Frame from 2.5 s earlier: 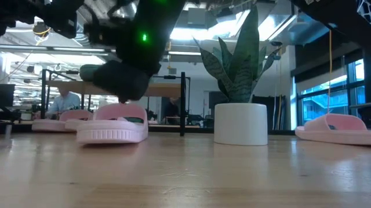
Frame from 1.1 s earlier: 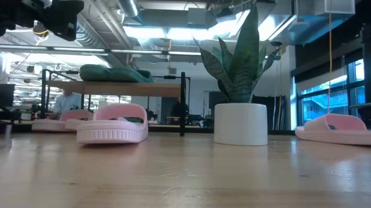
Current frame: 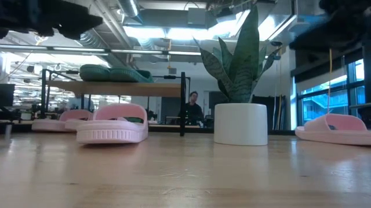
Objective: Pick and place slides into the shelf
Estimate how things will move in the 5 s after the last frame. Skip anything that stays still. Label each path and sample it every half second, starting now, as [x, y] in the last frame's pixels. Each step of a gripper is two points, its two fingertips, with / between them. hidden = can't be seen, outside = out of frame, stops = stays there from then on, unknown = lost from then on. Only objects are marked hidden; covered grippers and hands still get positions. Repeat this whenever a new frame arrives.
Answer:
pink slide sandal: [114, 126] [114, 126] [114, 126] [114, 126] [113, 126] [112, 126] [116, 123] [122, 118] [127, 114] stops
robot's left gripper: [101, 19]/[87, 11] [118, 38]/[109, 35] [129, 73]/[122, 77] [129, 102]/[123, 112] [123, 107]/[118, 117] [122, 108]/[119, 115] [125, 109]/[125, 109] [135, 98]/[135, 98] [131, 106]/[131, 106] stops
robot's right gripper: [296, 39]/[291, 44] [278, 56]/[275, 59] [274, 61]/[272, 63] [274, 63]/[272, 65] [275, 67]/[274, 69] stops

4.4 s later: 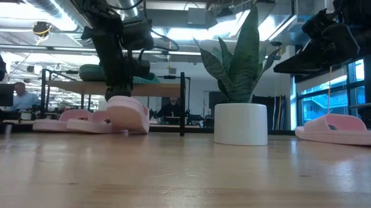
pink slide sandal: [128, 114] [128, 116] [125, 119] [122, 123] [122, 124] [122, 124] [122, 124] [122, 124] [123, 124] stops
robot's left gripper: [128, 107]/[128, 107] [128, 107]/[128, 107] [128, 106]/[128, 109] [128, 107]/[127, 112] [108, 106]/[106, 107] [87, 110]/[85, 113] [72, 127]/[69, 133] [77, 131]/[74, 137] [84, 132]/[82, 137] [86, 132]/[83, 136] [93, 138]/[86, 136]

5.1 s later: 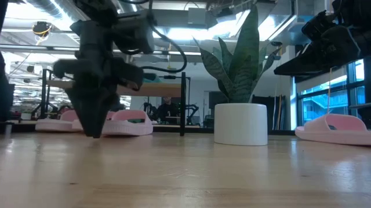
pink slide sandal: [126, 124] [131, 124] [138, 124] stops
robot's left gripper: [97, 138]/[90, 136] [113, 135]/[110, 136] [125, 130]/[126, 133] [127, 130]/[128, 132] [124, 123]/[122, 121] [149, 45]/[142, 35] [149, 25]/[144, 18] [126, 41]/[119, 34] [117, 47]/[109, 41] [113, 47]/[105, 41] [112, 54]/[103, 48]
robot's right gripper: [276, 70]/[274, 72] [276, 70]/[274, 72] [278, 75]/[276, 76] [278, 75]/[276, 76] [278, 75]/[276, 76] [278, 75]/[276, 76] [278, 76]/[276, 77] [276, 70]/[274, 71] [281, 63]/[280, 63] [302, 95]/[301, 94] [339, 96]/[334, 93]

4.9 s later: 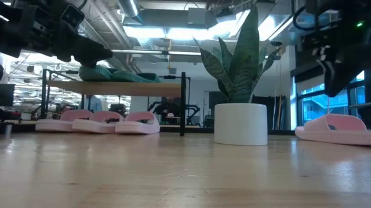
pink slide sandal: [340, 131] [340, 131] [340, 131] [340, 131] [340, 131] [340, 131] [340, 131] [340, 131] [340, 130] [336, 120] [310, 78]
robot's left gripper: [112, 54]/[103, 48] [111, 54]/[103, 49] [112, 55]/[105, 50] [111, 59]/[104, 54] [112, 60]/[105, 55] stops
robot's right gripper: [332, 97]/[329, 95] [356, 97]/[350, 95] [370, 98]/[363, 96] [370, 99]/[354, 95] [347, 108]/[333, 100] [351, 116]/[340, 106] [347, 117]/[339, 107] [344, 118]/[338, 109] [340, 119]/[339, 118] [342, 109]/[342, 109] [326, 54]/[326, 54]

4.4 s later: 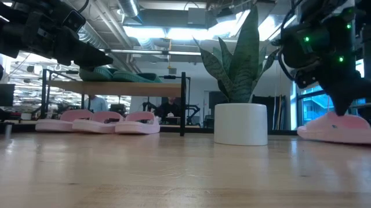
pink slide sandal: [341, 129] [315, 87] [289, 45] [264, 3] [181, 0] [159, 57] [136, 109] [130, 115] [129, 116] [124, 124] [121, 128]
robot's left gripper: [112, 60]/[105, 55] [112, 61]/[104, 57] [111, 63]/[104, 58] [111, 63]/[104, 58] [111, 63]/[104, 57] [106, 47]/[96, 38] [105, 44]/[95, 36] [104, 50]/[94, 42] stops
robot's right gripper: [344, 116]/[344, 116] [333, 67]/[333, 67] [318, 3]/[318, 3] outside outside [153, 18]/[153, 18] [131, 84]/[131, 84] [124, 97]/[124, 97] [123, 100]/[125, 98] [132, 93]/[135, 89] [180, 12]/[178, 16]

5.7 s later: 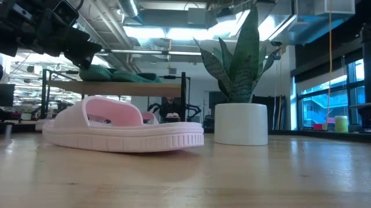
robot's left gripper: [100, 47]/[89, 38] [97, 52]/[86, 42] [98, 50]/[87, 41] [103, 52]/[94, 44] [93, 30]/[78, 18] [48, 2]/outside [12, 89]/outside [34, 147]/[25, 140] [95, 137]/[97, 136] [96, 130]/[98, 128] [128, 68]/[124, 69]
robot's right gripper: outside outside outside [283, 50]/[280, 55] [281, 62]/[279, 66] [281, 63]/[279, 66] [281, 63]/[280, 66] [281, 64]/[280, 67] [282, 65]/[280, 68] [284, 72]/[282, 75] [284, 71]/[282, 74]

